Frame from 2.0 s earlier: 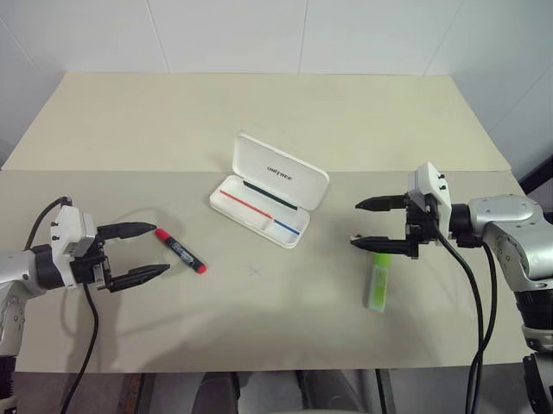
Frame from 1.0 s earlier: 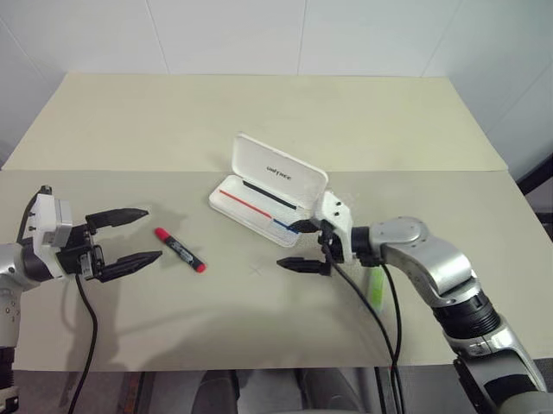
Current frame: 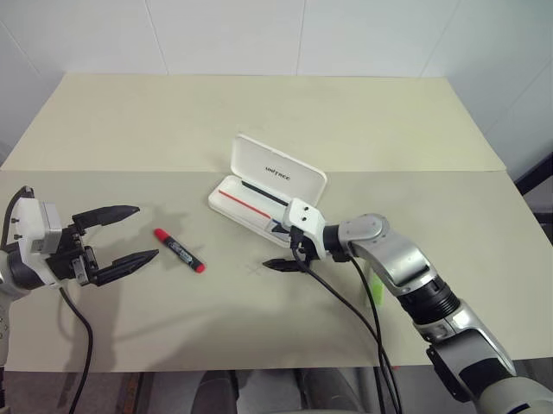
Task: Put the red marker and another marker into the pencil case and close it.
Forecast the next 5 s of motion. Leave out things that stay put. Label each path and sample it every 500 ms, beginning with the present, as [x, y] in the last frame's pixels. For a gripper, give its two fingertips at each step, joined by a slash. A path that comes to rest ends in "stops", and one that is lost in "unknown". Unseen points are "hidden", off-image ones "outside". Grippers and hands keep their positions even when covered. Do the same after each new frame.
white pencil case: [269, 191] [267, 191] [264, 197] [270, 226] [277, 245] [277, 243] [278, 247] [282, 246] stops
left gripper: [140, 209]/[159, 251] [140, 205]/[160, 247] [143, 201]/[163, 243] [148, 205]/[165, 247] [147, 213]/[163, 254] [150, 214]/[165, 255] [158, 212]/[174, 254] [164, 215]/[175, 254] [190, 218]/[187, 254] [195, 229]/[189, 264] [198, 229]/[191, 263]
right gripper: [271, 230]/[262, 264] [272, 231]/[268, 245] [282, 240]/[280, 247] [300, 267]/[300, 274] [307, 278]/[310, 292] [303, 268]/[309, 297] [309, 250]/[316, 299] [326, 234]/[330, 281] [337, 239]/[336, 285] [343, 239]/[337, 284] [349, 229]/[342, 274]

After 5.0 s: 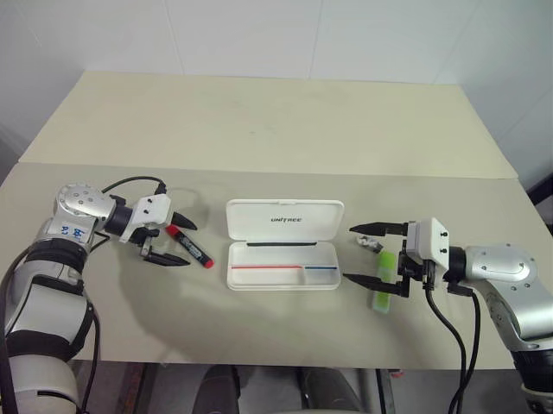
red and black marker: [190, 246] [191, 244] [193, 239] [194, 221] [204, 180] [240, 171] [301, 218] [299, 241] [291, 240] [289, 252] [289, 255]
left gripper: [198, 229]/[191, 263] [198, 230]/[193, 258] [196, 233]/[196, 247] [196, 217]/[198, 227] [204, 176]/[209, 188] [240, 166]/[245, 180] [300, 212]/[303, 227] [300, 235]/[303, 247] [293, 232]/[294, 246] [302, 235]/[304, 268] [311, 233]/[310, 278]
right gripper: [349, 229]/[342, 274] [350, 226]/[343, 270] [351, 225]/[343, 269] [354, 223]/[346, 266] [360, 219]/[352, 262] [370, 216]/[362, 259] [377, 220]/[367, 264] [390, 220]/[378, 262] [391, 219]/[378, 260] [392, 221]/[378, 261] [394, 227]/[379, 263]

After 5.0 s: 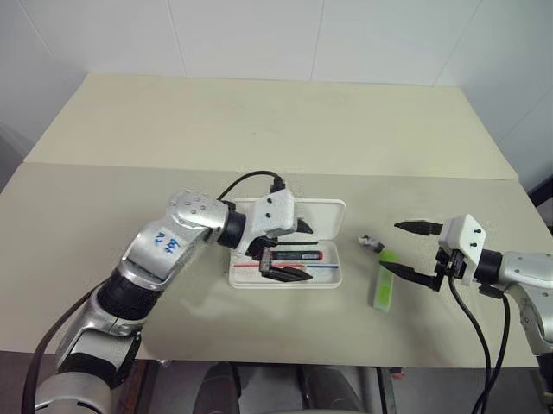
red and black marker: [289, 255] [289, 250] [289, 250] [290, 248] [292, 249] [292, 249] [290, 249] [285, 248] [284, 248] [280, 248] hidden
green highlighter: [385, 280] [385, 280] [385, 283] [385, 279] [417, 248] [395, 227] [362, 226] [312, 259] [282, 266] [270, 264] [266, 265]
small black and white eraser: [371, 243] [371, 243] [372, 245] [362, 243] [371, 235] [371, 235] [368, 235] [364, 233] hidden hidden hidden
left gripper: [313, 233]/[313, 277] [290, 234]/[274, 291] [259, 229]/[241, 286] [254, 227]/[237, 284] [251, 226]/[236, 282] [245, 232]/[232, 286] [243, 232]/[229, 287] [223, 235]/[213, 288] [200, 241]/[195, 292] [196, 241]/[194, 292] [195, 239]/[195, 289]
right gripper: [394, 225]/[379, 262] [401, 247]/[375, 273] [399, 260]/[369, 278] [380, 265]/[365, 273] [410, 232]/[397, 241] [384, 214]/[374, 230] [348, 213]/[341, 232] [294, 248]/[292, 267] [264, 257]/[262, 276] [253, 255]/[251, 273] [243, 248]/[246, 275]

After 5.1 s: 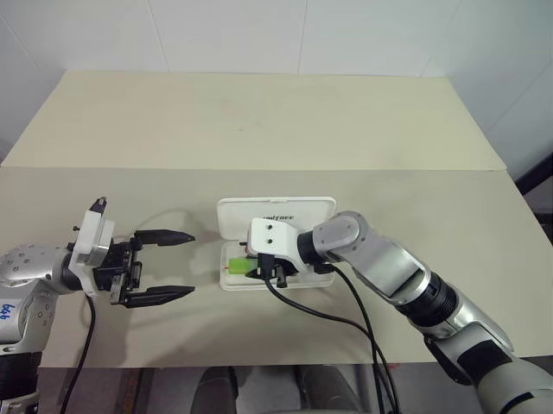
green highlighter: [265, 266] [261, 271] [260, 276] stops
small black and white eraser: hidden hidden hidden [358, 231] [358, 229] [357, 209] [351, 206] [340, 257] [323, 269] [317, 275] [317, 274]
left gripper: [195, 239]/[195, 288] [198, 237]/[198, 287] [201, 236]/[201, 286] [204, 235]/[203, 285] [204, 233]/[203, 283] [205, 232]/[203, 280] [206, 230]/[205, 278] [208, 231]/[206, 279] [209, 234]/[209, 282] [209, 225]/[212, 271] [211, 212]/[215, 247]
right gripper: [241, 246]/[245, 275] [275, 243]/[280, 279] [320, 241]/[326, 282] [353, 224]/[350, 259] [364, 216]/[354, 237] [358, 204]/[353, 214] [349, 201]/[346, 212] [339, 251]/[339, 263] [323, 259]/[325, 274] [317, 236]/[316, 271] [327, 214]/[324, 259]

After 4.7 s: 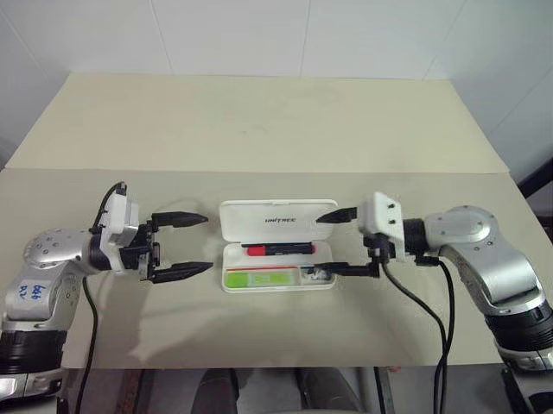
white pencil case: [277, 246] [280, 245] [283, 245] [284, 245] [284, 248] [285, 262] stops
left gripper: [208, 219]/[213, 264] [213, 208]/[216, 235] [220, 205]/[220, 215] [237, 196]/[237, 200] [250, 201]/[249, 205] [264, 231]/[263, 235] [271, 269]/[269, 273] [270, 273]/[268, 276] [266, 249]/[264, 264] [249, 227]/[250, 257] [221, 210]/[227, 258]
right gripper: [315, 221]/[313, 265] [336, 210]/[332, 255] [348, 205]/[342, 250] [361, 205]/[353, 250] [368, 207]/[361, 252] [372, 207]/[365, 253] [375, 210]/[375, 260] [373, 205]/[371, 253] [367, 204]/[365, 251] [365, 201]/[363, 247] [367, 196]/[366, 241]

